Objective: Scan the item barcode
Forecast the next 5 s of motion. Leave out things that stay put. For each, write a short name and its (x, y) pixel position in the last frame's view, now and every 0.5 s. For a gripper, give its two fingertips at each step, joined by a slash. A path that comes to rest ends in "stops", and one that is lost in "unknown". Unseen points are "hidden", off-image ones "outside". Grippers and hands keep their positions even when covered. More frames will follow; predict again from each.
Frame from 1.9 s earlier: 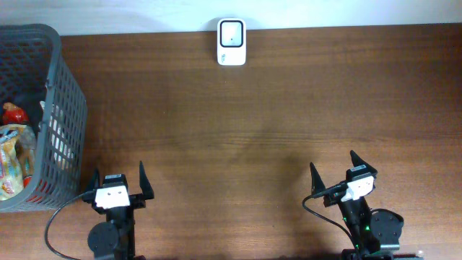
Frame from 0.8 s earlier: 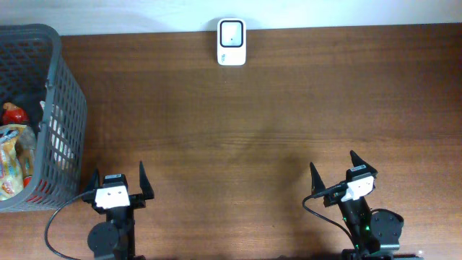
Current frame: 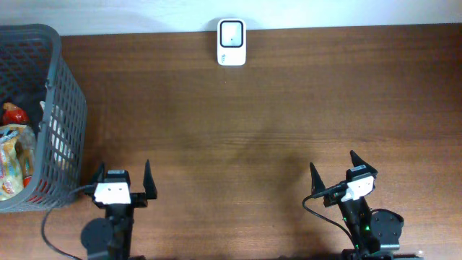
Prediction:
white tube with gold cap: (57, 136) hidden hidden (57, 136) (57, 136) (57, 136) (55, 135) (54, 133) (17, 103) (141, 109) (187, 132)
robot's left gripper: (104, 162)/(145, 160) (96, 116)/(138, 115) (87, 95)/(132, 96) (28, 67)/(82, 58) (2, 44)/(61, 33) outside (14, 113)/(38, 102) (61, 136)/(69, 132) (16, 92)/(20, 90) (151, 85)/(155, 85) (186, 130)/(205, 130)

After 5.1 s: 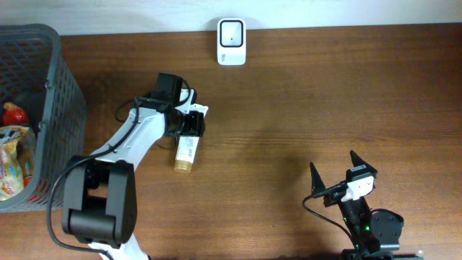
yellow snack bag: (10, 161) hidden (10, 161) (10, 161) (10, 161) (10, 161) (10, 161) hidden (193, 107) (215, 122) (231, 133)
robot's left gripper: (185, 129)/(204, 129) (95, 56)/(138, 50) outside/(14, 33) outside/(10, 51) outside/(12, 90) (3, 154)/(29, 143) outside/(21, 155) (6, 143)/(6, 143) (109, 75)/(109, 75) (208, 121)/(233, 120) (4, 79)/(49, 52)

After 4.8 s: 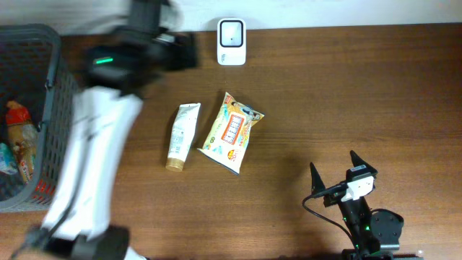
long orange-ended pasta packet: (27, 149) (27, 149) (27, 149) (26, 148) (32, 87) (99, 89) (162, 131) stops
robot's left gripper: (148, 51)/(190, 45) outside/(26, 125) (29, 175)/(53, 162) (35, 168)/(38, 167) outside (144, 130)/(147, 130) (129, 108)/(168, 108) (9, 62)/(60, 44) outside outside outside/(21, 132)

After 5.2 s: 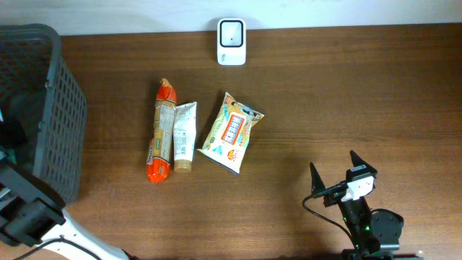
small teal tissue pack: (7, 159) hidden hidden (208, 118) (205, 117) stops
robot's left gripper: outside/(23, 138) (10, 162)/(24, 156) (25, 45)/(29, 44) (213, 113)/(216, 114) (196, 97)/(228, 104) (140, 48)/(181, 51) (124, 38)/(166, 40) (75, 22)/(120, 20) (24, 49)/(70, 41) stops
robot's right gripper: (312, 163)/(349, 152) (312, 163)/(349, 152) (312, 163)/(349, 152) (312, 163)/(349, 152) (312, 163)/(349, 152) (312, 163)/(349, 152) (312, 163)/(349, 152) (312, 163)/(349, 152) (312, 163)/(349, 152) (294, 146)/(319, 134) (235, 130)/(250, 135)

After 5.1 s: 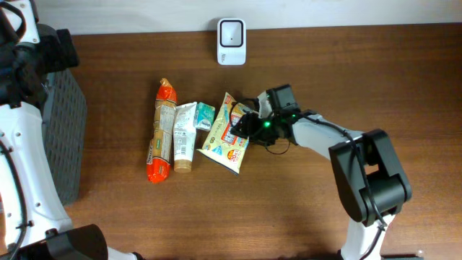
yellow snack bag: (231, 133) (249, 137) (250, 138) (254, 143) (257, 142) (260, 141) (259, 139) (279, 116) (281, 113) (272, 115) (261, 125)
robot's right gripper: (232, 132)/(244, 137) (304, 121)/(304, 121) (221, 152)/(239, 140) (255, 156)/(255, 156) (222, 182)/(239, 177) (290, 148)/(303, 148) (205, 164)/(218, 160) (301, 142)/(316, 143) (320, 104)/(346, 116) (269, 109)/(282, 120) (292, 129)/(292, 129)

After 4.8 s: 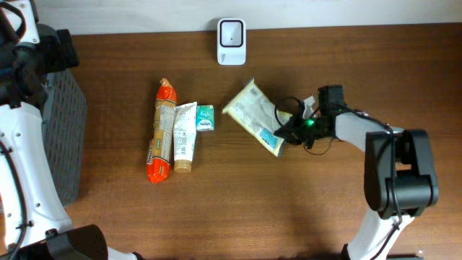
yellow snack bag: (259, 118) (265, 135) (259, 135) (246, 135) (267, 108) (254, 22) (249, 8) (249, 16) (248, 23) (383, 102) (353, 134)
robot's right gripper: (276, 134)/(276, 134) (289, 139)/(289, 139) (265, 130)/(285, 136) (256, 136)/(257, 136) (279, 102)/(279, 102) (272, 42)/(272, 42) (241, 28)/(241, 28) (244, 16)/(244, 16) (247, 19)/(247, 19) (391, 93)/(391, 93) (340, 69)/(367, 85)

